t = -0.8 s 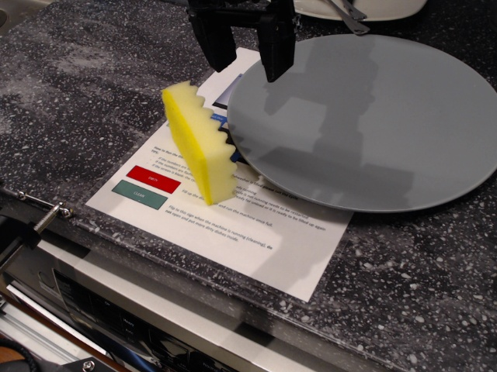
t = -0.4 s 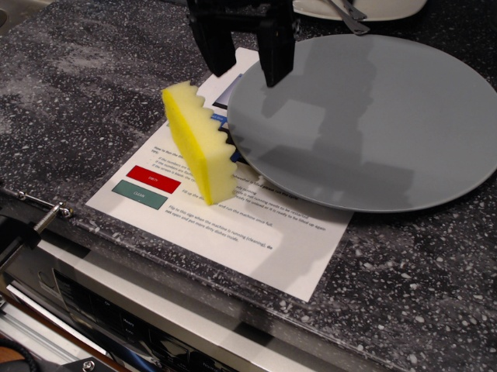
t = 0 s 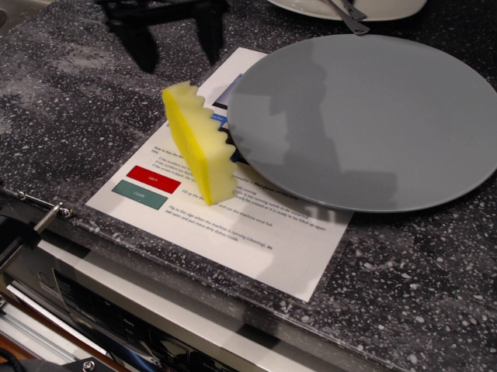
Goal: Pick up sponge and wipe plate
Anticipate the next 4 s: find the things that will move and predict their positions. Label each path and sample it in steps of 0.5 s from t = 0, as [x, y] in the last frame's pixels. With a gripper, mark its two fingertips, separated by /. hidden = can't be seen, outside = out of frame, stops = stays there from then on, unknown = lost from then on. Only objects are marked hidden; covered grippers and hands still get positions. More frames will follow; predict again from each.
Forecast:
yellow sponge: [200, 142] [200, 142] [200, 142] [214, 127] [259, 119] [290, 119] [319, 120] [353, 115] [408, 110]
grey plate: [367, 122] [367, 122] [367, 122] [367, 122] [367, 122] [367, 122] [377, 119] [390, 115] [393, 115]
black robot gripper: [150, 73]/[213, 64] [148, 107]/[215, 94] [167, 136]/[230, 122] [192, 124]/[236, 110] [242, 108]/[271, 95] [278, 106]/[302, 95] [314, 109]/[336, 97] [350, 104]/[371, 92] [404, 104]/[425, 92]

